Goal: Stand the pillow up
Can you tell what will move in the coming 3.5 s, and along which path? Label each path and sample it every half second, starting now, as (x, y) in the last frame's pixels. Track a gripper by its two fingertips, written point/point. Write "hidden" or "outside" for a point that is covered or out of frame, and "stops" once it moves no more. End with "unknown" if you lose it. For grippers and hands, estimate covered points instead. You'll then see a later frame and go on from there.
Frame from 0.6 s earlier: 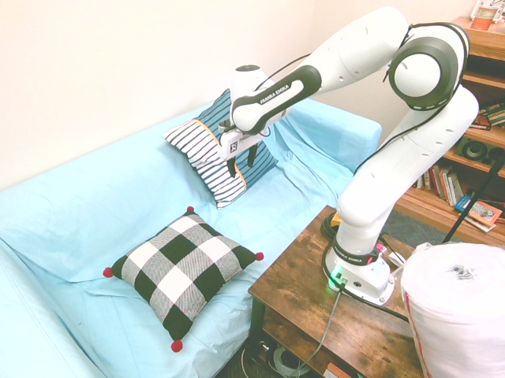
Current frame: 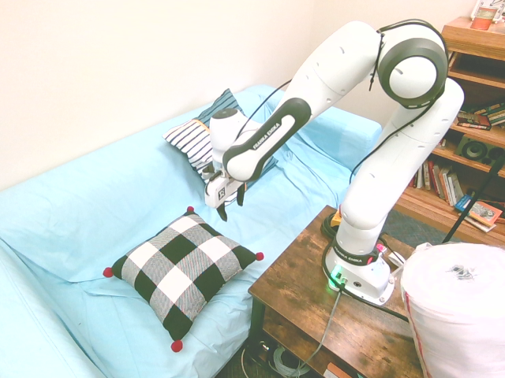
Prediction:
black and white checkered pillow: (182, 269) (182, 269) (181, 269) (174, 267) (156, 238) (137, 222) (124, 217) (124, 217)
robot gripper: (226, 220)/(241, 206) (221, 261)/(236, 243) (217, 302)/(231, 281) (203, 305)/(218, 283) (158, 252)/(177, 234) (123, 211)/(145, 195) (118, 188)/(140, 174) (167, 180)/(186, 168)

